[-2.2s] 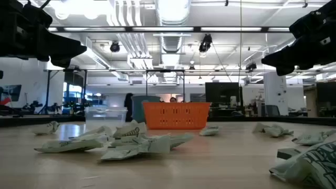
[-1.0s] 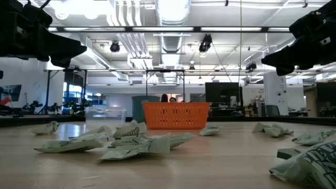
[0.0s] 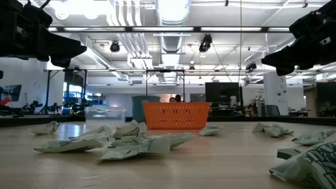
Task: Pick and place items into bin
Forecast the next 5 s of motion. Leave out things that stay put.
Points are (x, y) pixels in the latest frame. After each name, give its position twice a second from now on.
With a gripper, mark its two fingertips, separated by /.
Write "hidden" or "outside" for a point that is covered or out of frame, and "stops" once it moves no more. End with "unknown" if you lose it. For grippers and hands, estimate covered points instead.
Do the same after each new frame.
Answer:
crumpled printed paper wrapper: (46, 128) (46, 128) (46, 128) (46, 128) (46, 128) (46, 128) (46, 128) (46, 128) (46, 128) (46, 128) (57, 121)
robot's left gripper: (84, 56)/(79, 53) (84, 55)/(79, 53) (85, 55)/(79, 52) (85, 24)/(80, 19) (79, 17)/(69, 9) (71, 0)/outside (102, 45)/(94, 45) (77, 77)/(73, 79) (65, 103)/(62, 108) (58, 103)/(54, 108) (51, 120)/(43, 127)
robot's right gripper: (264, 60)/(262, 62) (264, 60)/(262, 62) (262, 48)/(260, 50) (261, 31)/(259, 33) (264, 19)/(261, 22) (268, 8)/(264, 12) (265, 6)/(261, 9) (264, 13)/(260, 15) (263, 18)/(259, 21) (261, 25)/(257, 28) (261, 24)/(257, 27)

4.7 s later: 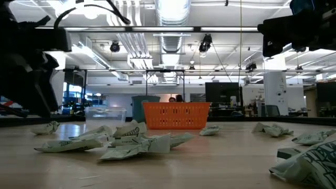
crumpled printed paper wrapper: (46, 128) (64, 117) (81, 106) (99, 94) (143, 80) (163, 75) (166, 103) (167, 122) stops
robot's left gripper: (55, 108)/(48, 114) (51, 126)/(43, 132) (47, 130)/(46, 131) (102, 95)/(101, 96) (152, 82)/(152, 83) (160, 78)/(160, 78) (168, 89)/(168, 91) (148, 49)/(142, 48) (77, 3)/outside (65, 5)/outside (66, 5)/outside
robot's right gripper: (261, 24)/(257, 27) (261, 24)/(257, 27) (261, 26)/(257, 29) (261, 27)/(257, 30) (261, 27)/(257, 31) (261, 28)/(257, 31) (261, 36)/(257, 39) (263, 53)/(258, 56) (231, 96)/(227, 96) (218, 98)/(214, 98) (217, 114)/(214, 113)

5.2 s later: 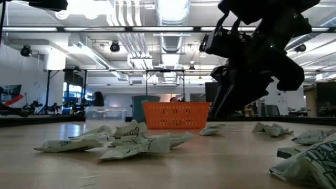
crumpled printed paper wrapper: (211, 130) (211, 129) (212, 128) (207, 124) (197, 117) (188, 110) (188, 118) (187, 122) stops
robot's left gripper: (66, 5)/outside (66, 5)/outside (66, 5)/outside (67, 6)/(47, 1) (69, 8)/(51, 3) (69, 8)/(51, 4) (34, 60)/(6, 54) outside outside outside (58, 92)/(57, 92)
robot's right gripper: (217, 118)/(213, 116) (220, 133)/(214, 130) (217, 133)/(215, 132) (210, 110)/(210, 110) (192, 88)/(192, 88) (192, 94)/(192, 92) (204, 76)/(203, 74) (218, 47)/(213, 48) (221, 50)/(216, 50) (221, 49)/(217, 50) (226, 46)/(221, 47)

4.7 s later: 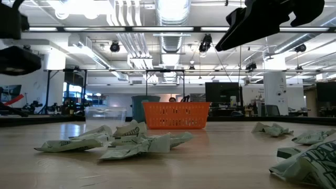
crumpled printed paper wrapper: hidden (98, 86) (154, 76) (169, 87) (171, 122) stops
crumpled printed paper wrapper: (312, 138) (312, 138) (312, 138) (312, 138) (312, 138) (312, 138) (312, 138) (309, 134) (277, 104) (217, 83) (186, 81)
robot's left gripper: outside (92, 85)/(92, 85) (144, 76)/(144, 76) (159, 87)/(159, 88) (162, 76)/(162, 79) (143, 28)/(139, 28) (110, 8)/(103, 5) (107, 5)/(99, 2) (94, 0)/outside (57, 42)/(35, 40) (37, 69)/(9, 70)
robot's right gripper: (222, 49)/(218, 50) (237, 48)/(232, 50) (300, 46)/(289, 50) (327, 61)/(314, 64) (321, 108)/(308, 105) (327, 119)/(303, 114) (331, 138)/(303, 130) (327, 145)/(316, 141) (279, 107)/(278, 107) (201, 72)/(201, 72) (189, 88)/(189, 88)

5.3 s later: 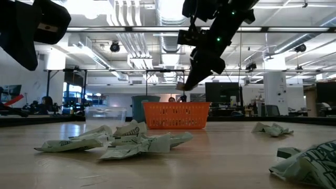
crumpled printed paper wrapper: (184, 87) (183, 120) stops
robot's left gripper: (33, 66)/(2, 66) outside outside outside outside outside outside outside outside outside outside
robot's right gripper: (186, 89)/(186, 89) (186, 90)/(185, 88) (188, 89)/(186, 88) (189, 89)/(187, 87) (189, 89)/(187, 88) (195, 96)/(193, 94) (198, 99)/(196, 98) stops

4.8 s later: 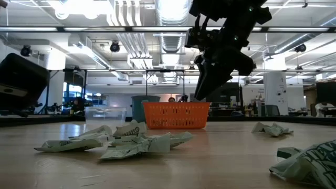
crumpled printed paper wrapper: hidden hidden hidden hidden (7, 141) (6, 140) (5, 139) (3, 139) (63, 105) (116, 82) (154, 76)
robot's left gripper: outside outside outside (37, 132)/(18, 139) (26, 101)/outside (28, 133)/outside (25, 134)/outside outside (40, 123)/(40, 123) (120, 88)/(120, 88) (150, 78)/(150, 78)
robot's right gripper: (198, 99)/(196, 98) (198, 100)/(197, 99) (199, 101)/(198, 100) (203, 105)/(201, 104) (204, 107)/(203, 106) (204, 107)/(202, 106) (204, 108)/(203, 107) (204, 108)/(202, 106) (204, 107)/(202, 106) (209, 91)/(207, 90) (230, 92)/(229, 91)

